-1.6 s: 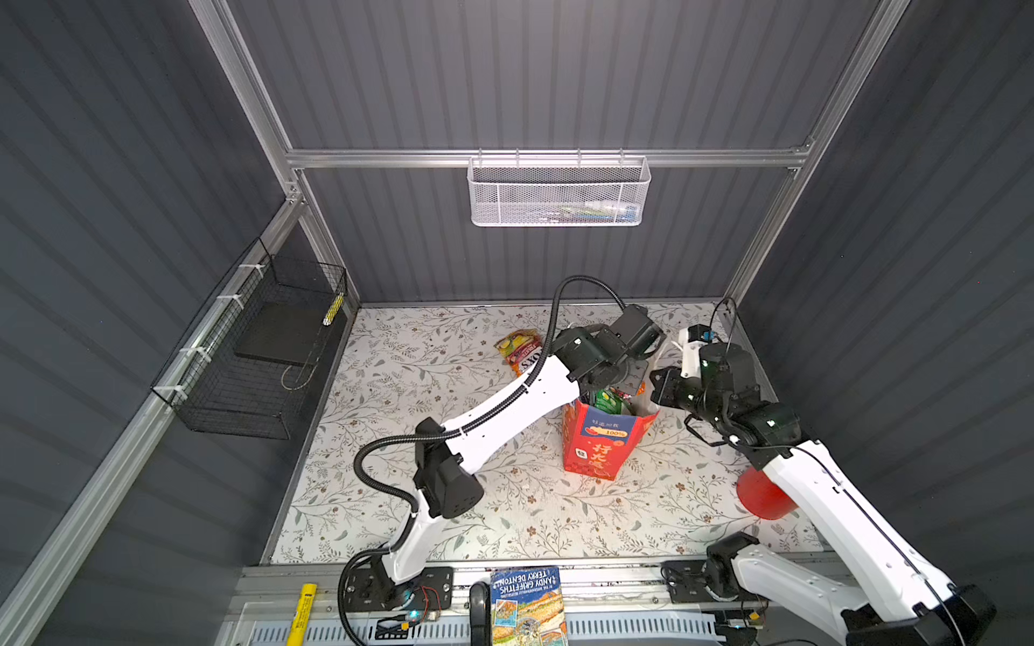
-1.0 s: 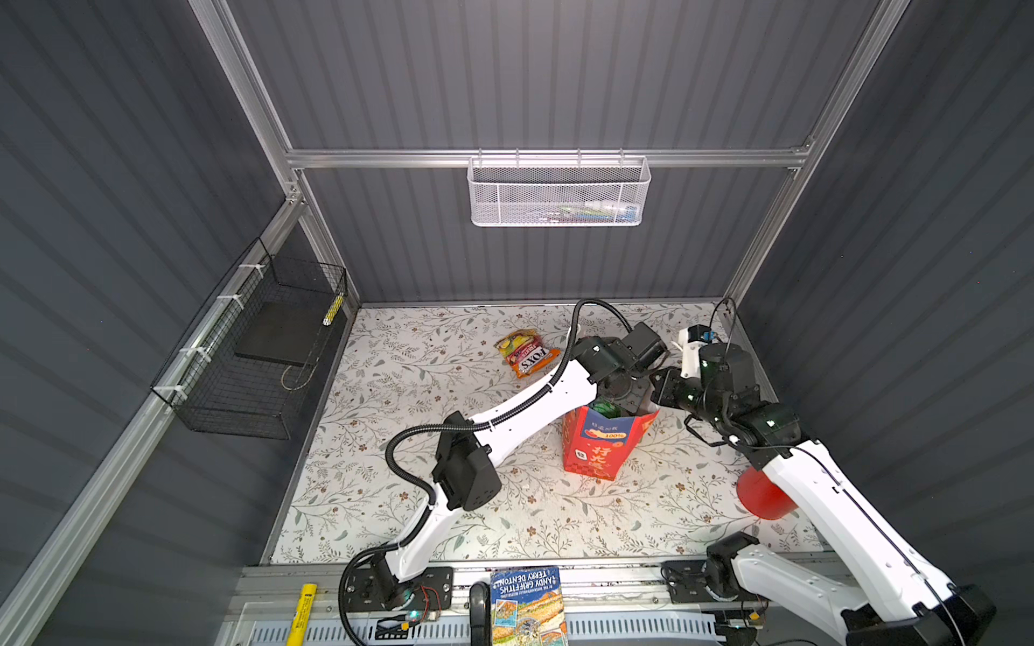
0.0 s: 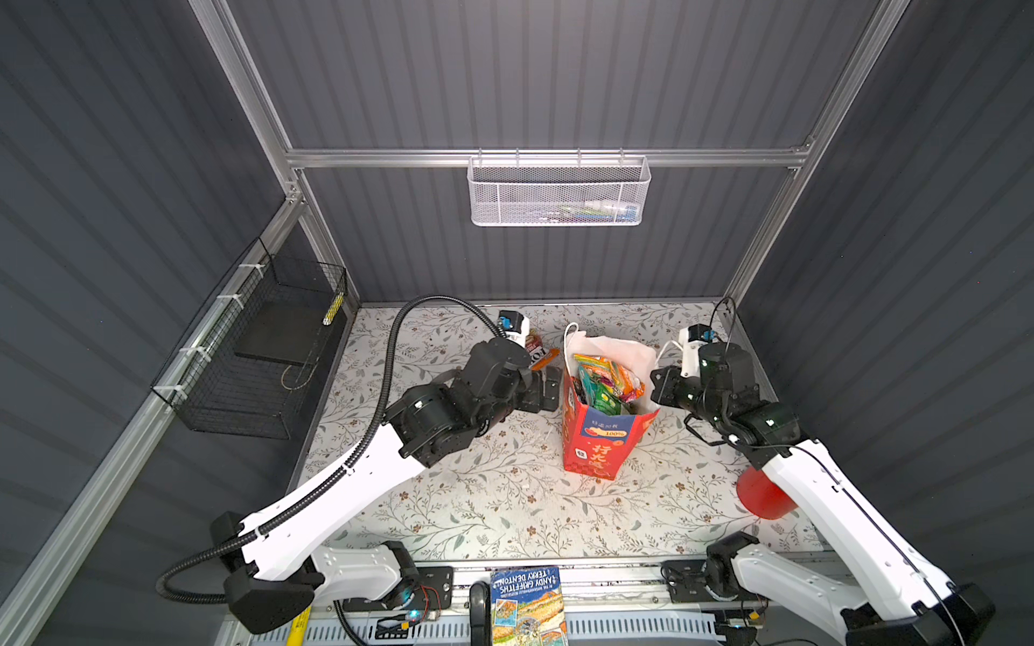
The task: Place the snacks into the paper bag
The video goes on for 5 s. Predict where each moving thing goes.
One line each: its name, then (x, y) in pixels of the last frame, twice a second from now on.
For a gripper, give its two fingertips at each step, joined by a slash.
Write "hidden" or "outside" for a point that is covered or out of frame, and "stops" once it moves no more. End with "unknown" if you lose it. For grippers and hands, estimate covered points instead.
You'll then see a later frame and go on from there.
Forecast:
orange snack packet: (528, 352) (528, 352) (528, 352) (528, 352) (528, 352) (520, 358) (509, 357) (493, 336) (560, 322) (609, 345) (627, 381)
robot's left gripper: (510, 365)/(559, 372) (490, 386)/(530, 377) (503, 383)/(535, 371) (506, 374)/(533, 362) (516, 366)/(528, 362) (523, 369)/(525, 368) (508, 362)/(510, 361) (486, 352)/(488, 351) (540, 318)/(543, 318) (605, 357)/(608, 358) (617, 384)/(620, 385)

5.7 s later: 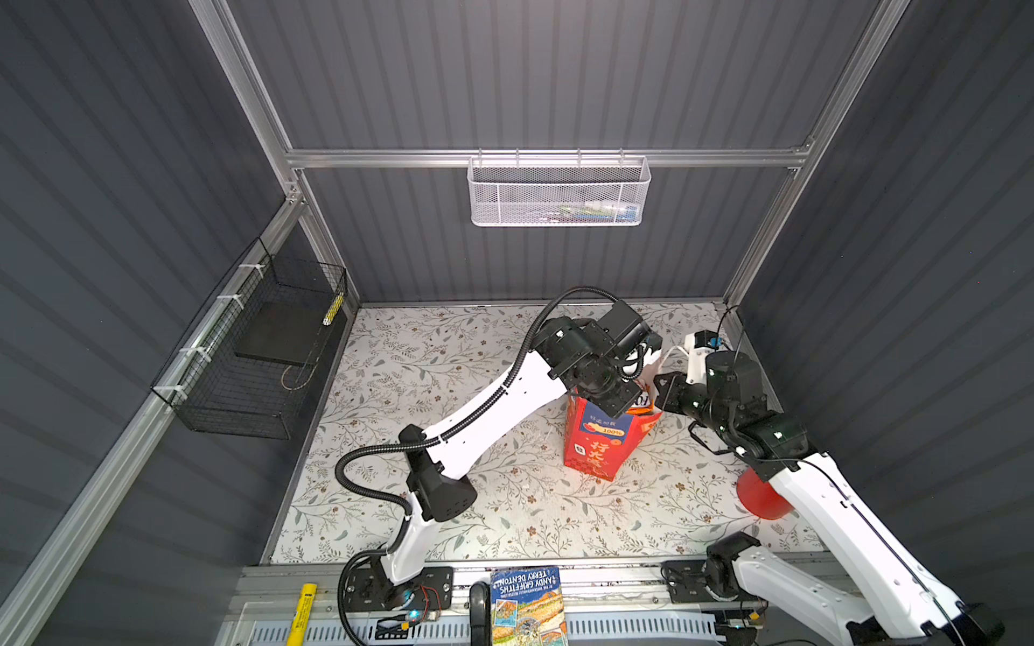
robot's left gripper: (622, 401)/(624, 403) (598, 365)/(618, 379) (617, 373)/(628, 380) (617, 397)/(623, 401) (626, 367)/(645, 376) (634, 394)/(641, 398) (621, 394)/(622, 395) (604, 378)/(633, 391) (550, 335)/(600, 351) (569, 348)/(577, 350) (566, 356)/(567, 356)
robot's right gripper: (655, 379)/(656, 379) (655, 379)/(656, 379) (655, 379)/(655, 379) (655, 379)/(655, 379) (655, 379)/(656, 379) (656, 380)/(656, 380) (656, 381)/(657, 381) (656, 380)/(657, 381) (656, 380)/(657, 381) (655, 379)/(661, 380) (664, 356)/(685, 360)

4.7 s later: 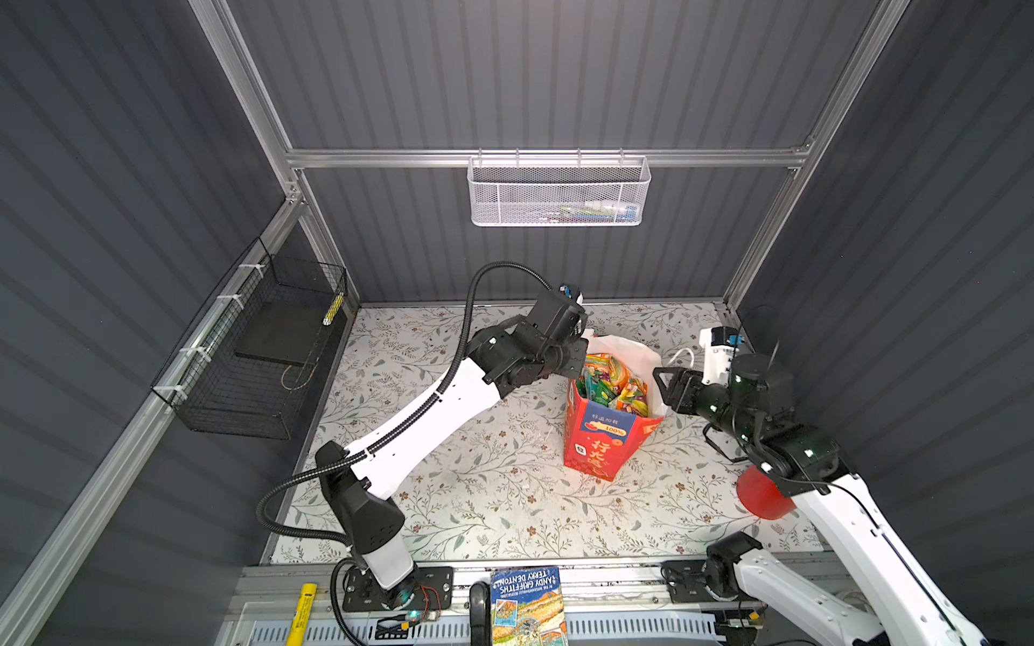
orange snack packet: (624, 389) (622, 388) (589, 367) (572, 377) (570, 389) stops
red paper bag: (611, 409) (612, 405) (583, 393) (565, 400) (561, 409) stops
robot's left gripper: (572, 348)/(573, 349) (566, 356)/(567, 356) (557, 325)/(558, 325) (519, 357)/(520, 358) (485, 347)/(535, 354) (430, 400)/(477, 400) (408, 418)/(455, 406) (373, 420)/(412, 403) (384, 412)/(422, 401) (385, 397)/(424, 389) (391, 397)/(429, 391)
robot's right gripper: (655, 371)/(674, 374) (662, 361)/(663, 361) (621, 322)/(621, 322) (603, 364)/(603, 364) (589, 345)/(617, 351) (649, 374)/(684, 377) (658, 388)/(701, 396) (658, 386)/(702, 390) (672, 377)/(715, 386) (679, 361)/(721, 370) (654, 351)/(694, 354)

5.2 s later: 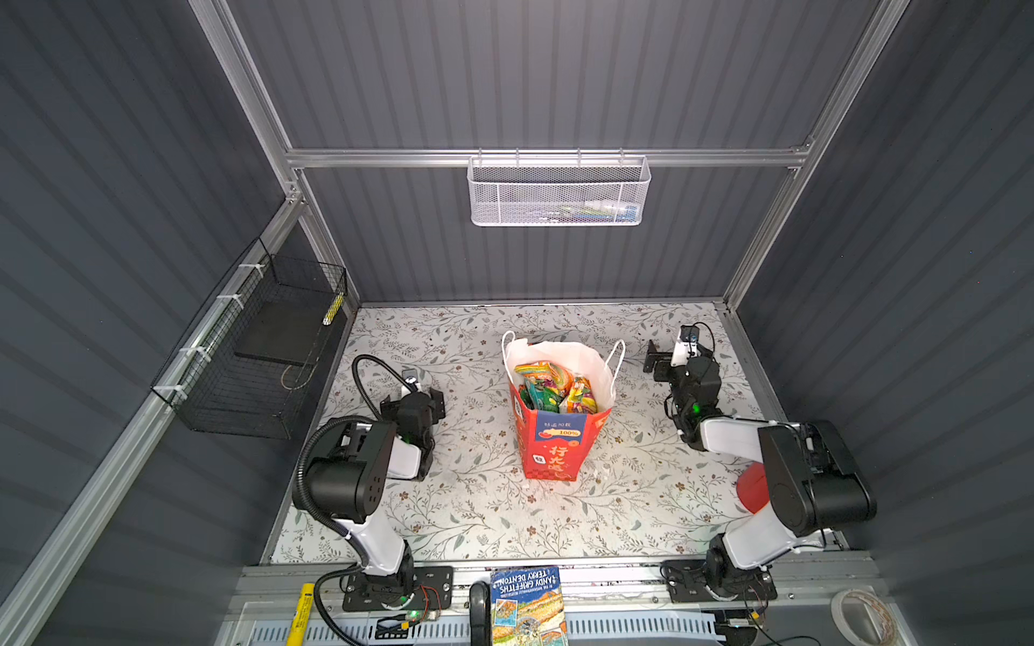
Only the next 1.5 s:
robot's right gripper: (650, 342)/(689, 343) (669, 377)/(712, 379) stops

